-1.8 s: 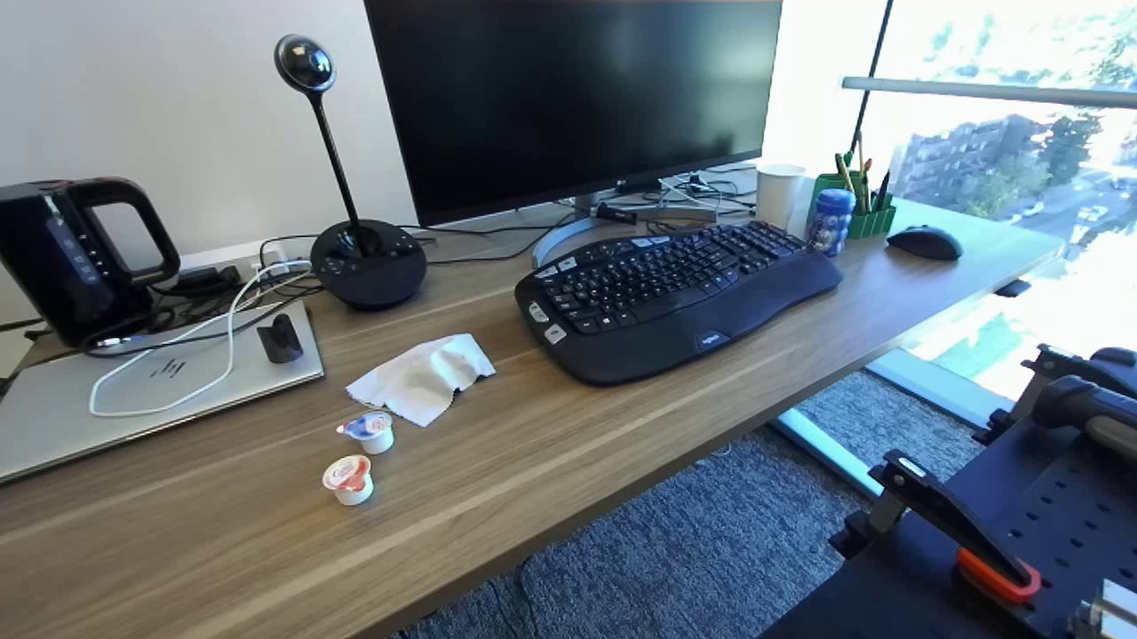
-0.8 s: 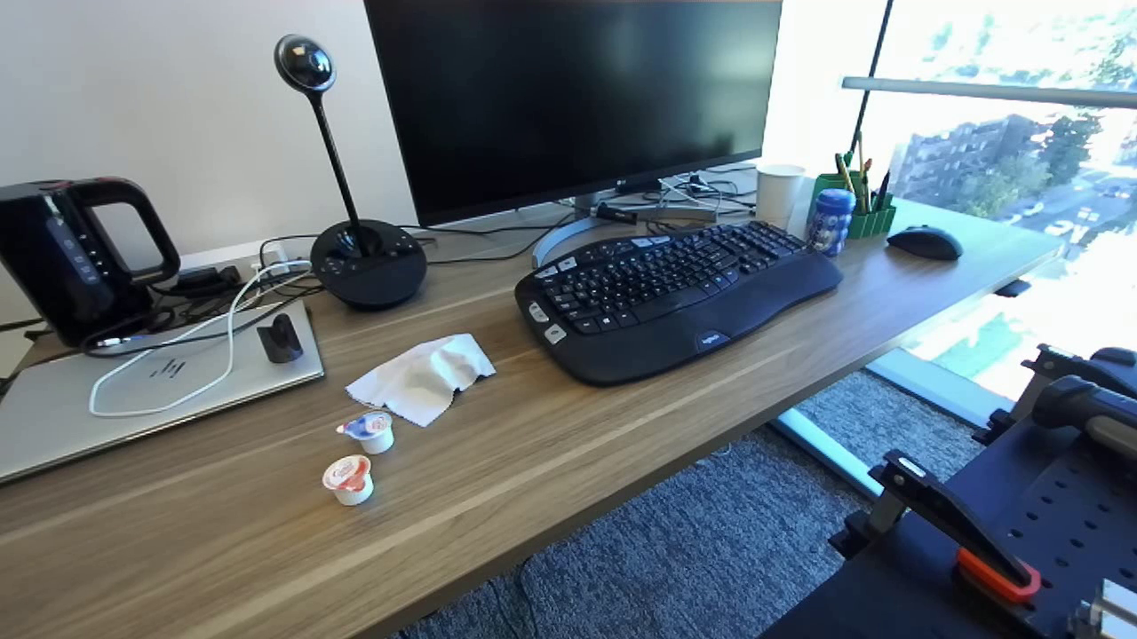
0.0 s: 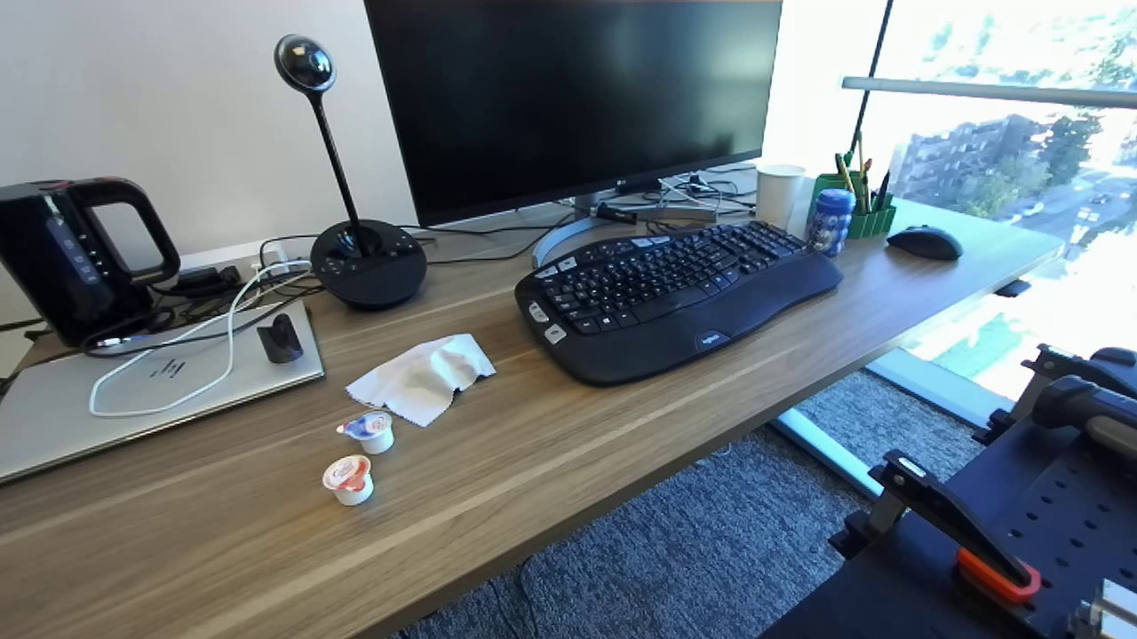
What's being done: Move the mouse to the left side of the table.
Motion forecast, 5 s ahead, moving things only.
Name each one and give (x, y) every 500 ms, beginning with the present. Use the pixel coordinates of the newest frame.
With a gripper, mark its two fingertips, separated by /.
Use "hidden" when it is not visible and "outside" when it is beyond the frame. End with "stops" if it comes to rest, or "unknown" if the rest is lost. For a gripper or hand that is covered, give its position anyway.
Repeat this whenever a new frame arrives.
gripper: outside outside outside outside (1096, 15)/(1006, 23) (1072, 23)/(983, 32) (1079, 20)/(991, 27) (1042, 17)/(970, 14) (1028, 17)/(968, 11) (1023, 29)/(963, 27) (1019, 76)/(961, 78)

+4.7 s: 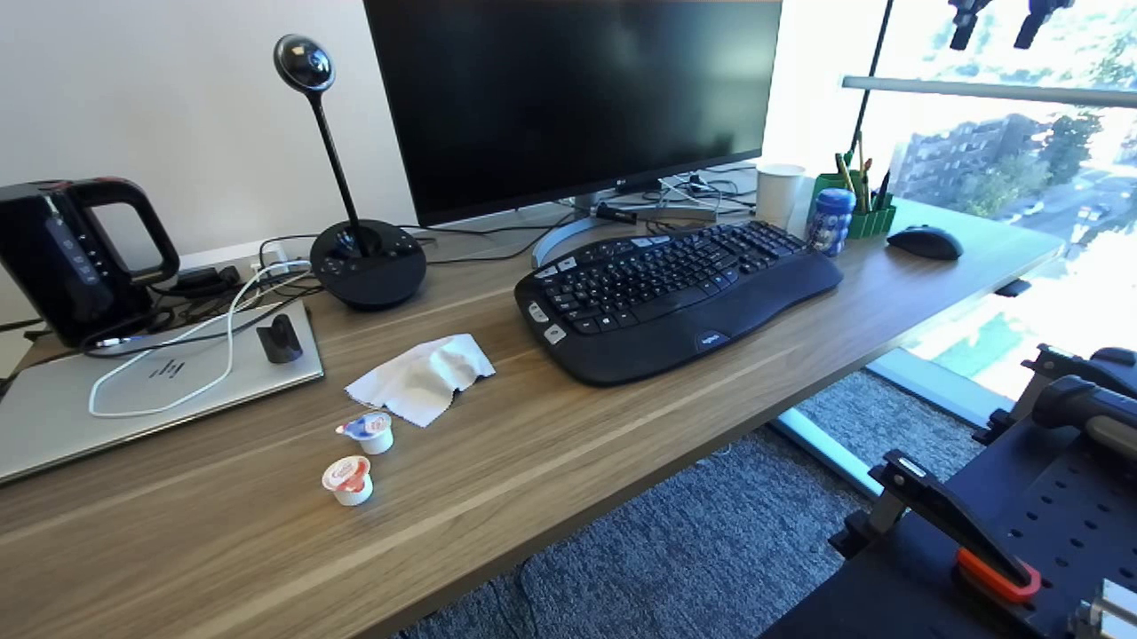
gripper: (1017, 50)/(959, 51) (1021, 98)/(963, 102) (1040, 130)/(981, 137) (1042, 143)/(986, 152) (1034, 148)/(988, 157) (1028, 148)/(982, 157) (1010, 170)/(960, 184) (1011, 186)/(959, 201) (1025, 194)/(972, 208) stops

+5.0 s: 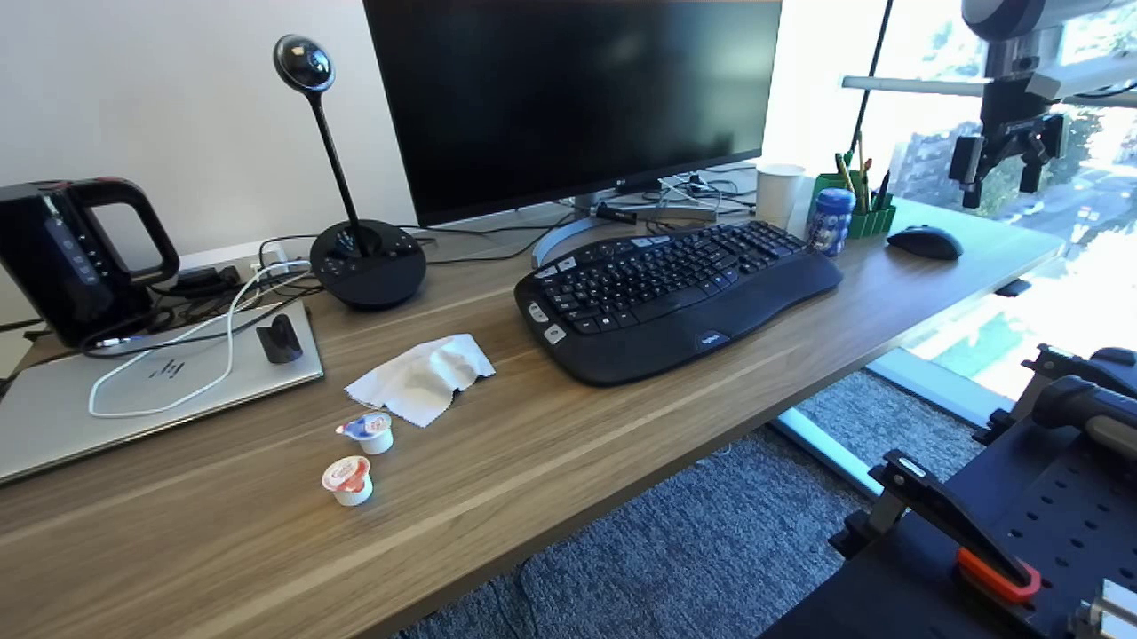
black computer mouse: (926, 243) (926, 243) (926, 243) (926, 243) (926, 243) (926, 243) (926, 242) (926, 242) (927, 237) (941, 221) (968, 209)
gripper: (1025, 193)/(972, 207) (982, 206)/(944, 222) (972, 201)/(941, 216) (973, 203)/(943, 217) (967, 214)/(941, 225) (961, 225)/(937, 235) (955, 231)/(932, 242) (950, 238)/(935, 246) (952, 235)/(936, 242) (966, 219)/(948, 227) (996, 206)/(977, 212)

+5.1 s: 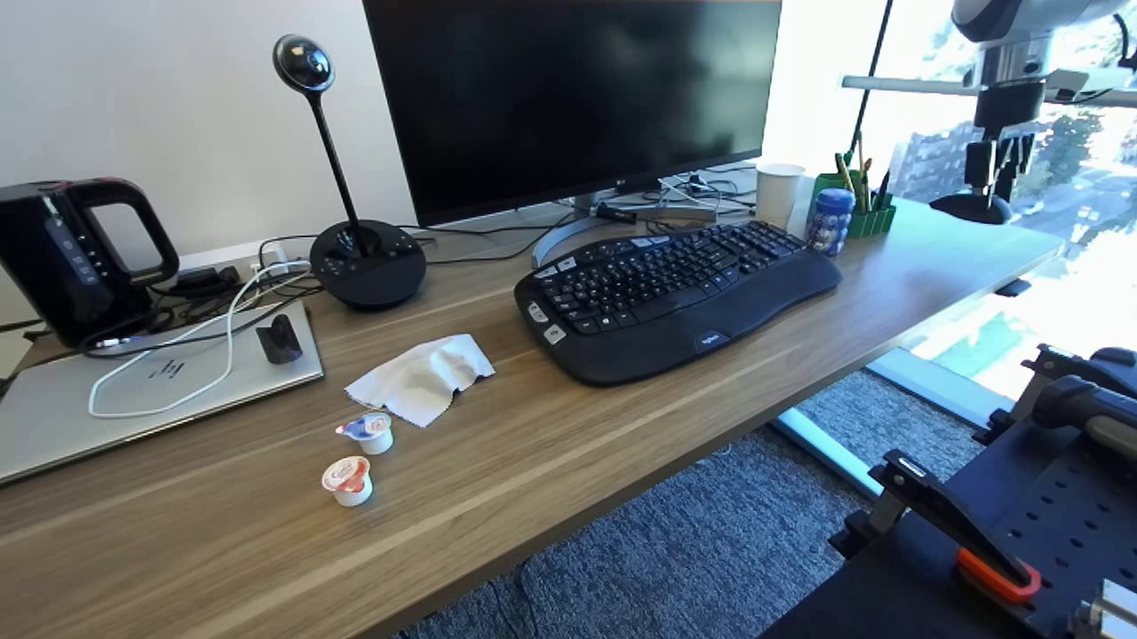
black computer mouse: (972, 208) (988, 206) (988, 211) (976, 216) (966, 227) (958, 239) (948, 252) (944, 264) (936, 266) (921, 268) (914, 277)
gripper: (1000, 206)/(981, 212) (1021, 202)/(1001, 207) (1019, 209)/(1000, 215) (1006, 213)/(986, 220) (994, 222)/(976, 230) (989, 234)/(972, 244) (977, 246)/(963, 259) (971, 256)/(960, 271) (964, 257)/(955, 274) (947, 257)/(938, 274) (940, 268)/(936, 286)

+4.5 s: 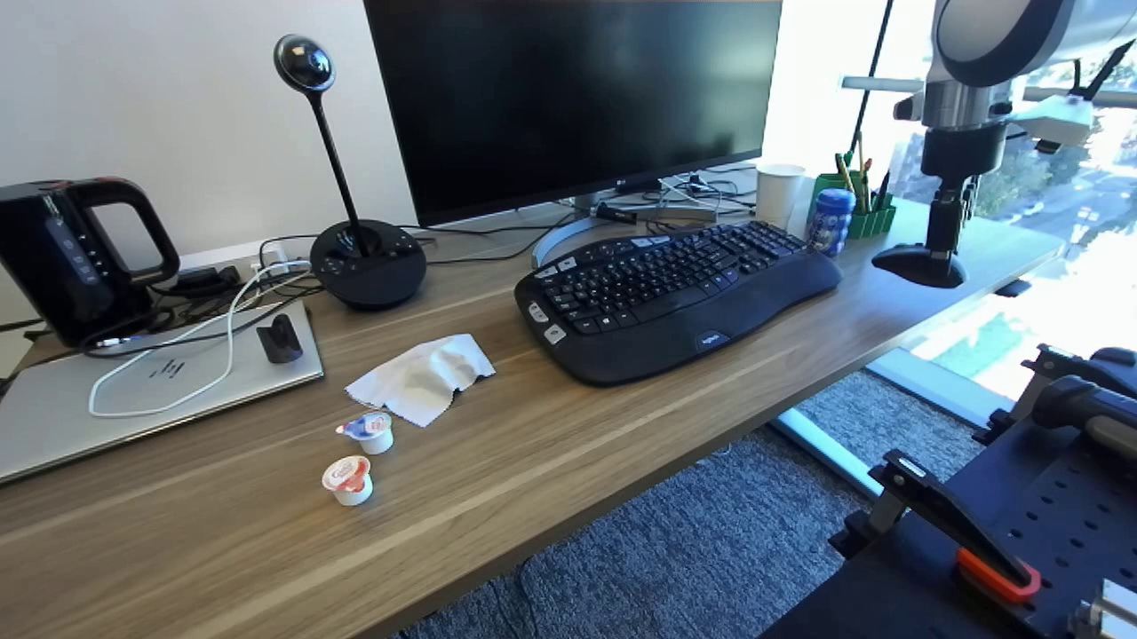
black computer mouse: (920, 268) (913, 278) (906, 288) (899, 283) (902, 288) (904, 295) (902, 299) (901, 303) (891, 303) (880, 302) (876, 302)
gripper: (946, 257)/(938, 274) (940, 269)/(936, 288) (929, 276)/(928, 296) (921, 271)/(920, 291) (921, 275)/(923, 295) (924, 283)/(928, 304) (926, 291)/(932, 312) (921, 292)/(925, 314) (910, 289)/(911, 311) (903, 288)/(901, 310) (899, 287)/(895, 308)

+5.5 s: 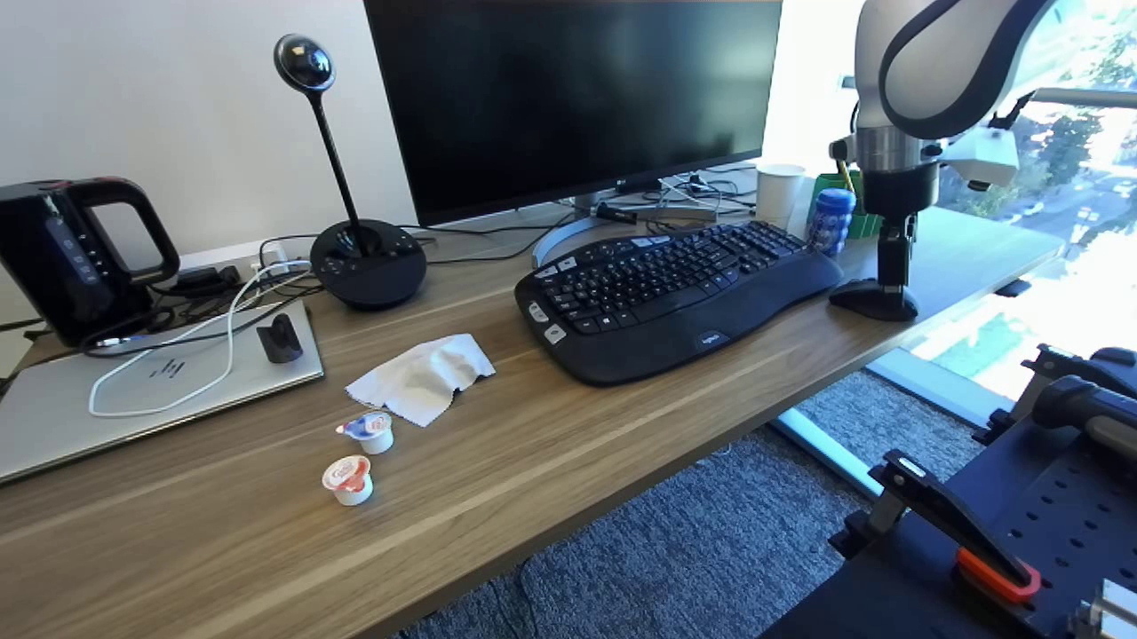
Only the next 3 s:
gripper: (898, 280)/(892, 305) (898, 268)/(891, 298) (926, 240)/(910, 265) (955, 220)/(925, 243) (967, 223)/(923, 244) stops

